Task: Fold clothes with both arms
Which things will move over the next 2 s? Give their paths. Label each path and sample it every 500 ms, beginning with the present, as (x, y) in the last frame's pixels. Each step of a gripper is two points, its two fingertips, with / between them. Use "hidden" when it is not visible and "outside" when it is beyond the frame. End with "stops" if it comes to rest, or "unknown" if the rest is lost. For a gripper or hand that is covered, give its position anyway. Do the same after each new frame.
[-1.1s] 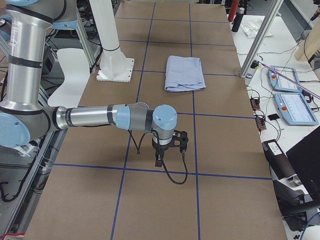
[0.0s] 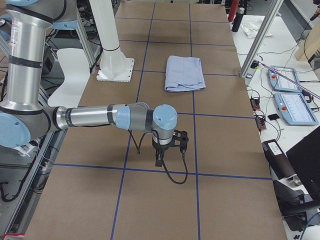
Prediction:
robot's right gripper: (160, 146)/(159, 163) (160, 148)/(158, 166) (162, 157)/(159, 174) (162, 162)/(160, 179) (162, 162)/(160, 179)

